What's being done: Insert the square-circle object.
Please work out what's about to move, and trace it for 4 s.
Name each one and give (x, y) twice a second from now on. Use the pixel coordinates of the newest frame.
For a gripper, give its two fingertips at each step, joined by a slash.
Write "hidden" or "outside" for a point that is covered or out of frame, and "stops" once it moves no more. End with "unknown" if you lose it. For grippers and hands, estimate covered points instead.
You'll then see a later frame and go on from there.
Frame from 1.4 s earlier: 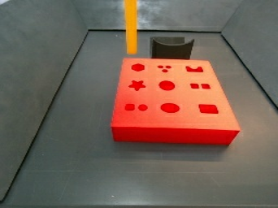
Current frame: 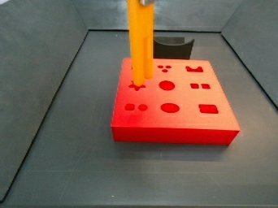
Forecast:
orange two-pronged peg: (141, 35) (143, 41) (145, 47) (146, 51) (145, 55) (139, 64) (136, 71) (136, 78) (137, 85)
robot gripper: (148, 5)/(136, 3) (147, 17)/(140, 14) (145, 29)/(144, 25) (145, 35)/(146, 30) (144, 39)/(145, 34) (138, 50)/(140, 45) (135, 58)/(137, 53) (135, 67)/(137, 62) (136, 76)/(138, 71)

